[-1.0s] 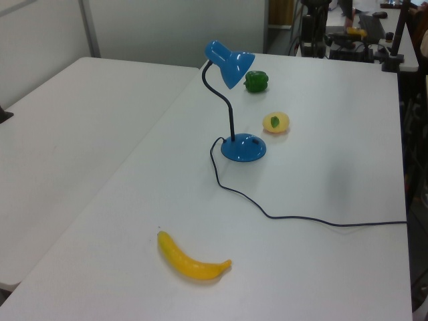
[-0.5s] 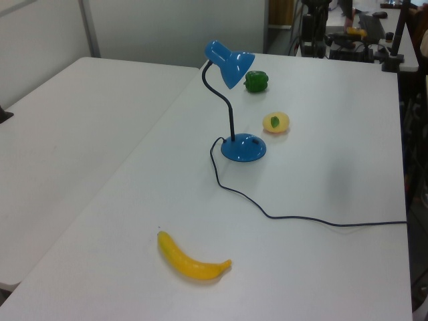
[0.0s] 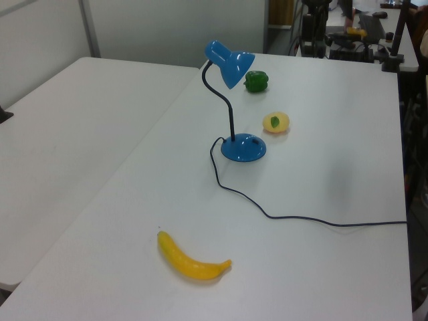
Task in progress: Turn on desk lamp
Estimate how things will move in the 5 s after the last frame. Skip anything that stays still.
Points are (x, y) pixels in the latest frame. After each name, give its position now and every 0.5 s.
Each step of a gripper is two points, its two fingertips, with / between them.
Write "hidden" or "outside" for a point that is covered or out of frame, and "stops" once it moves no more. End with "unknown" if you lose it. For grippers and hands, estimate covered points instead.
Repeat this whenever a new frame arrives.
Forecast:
black robot gripper: (308, 56)/(319, 50) (312, 56)/(314, 53) (312, 64)/(313, 62) (306, 94)/(307, 92) (296, 120)/(297, 118) (279, 135)/(281, 133) (267, 140)/(268, 138) (260, 139)/(261, 137) (256, 139)/(257, 137) stops

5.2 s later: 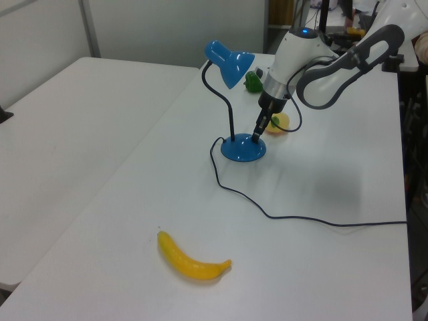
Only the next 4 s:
black robot gripper: (254, 142)/(255, 140) (253, 141)/(254, 139) (251, 141)/(253, 139) (250, 140)/(252, 138) (260, 138)/(262, 136) (287, 122)/(288, 120) (304, 91)/(305, 89) (309, 69)/(310, 67) (312, 64)/(313, 62)

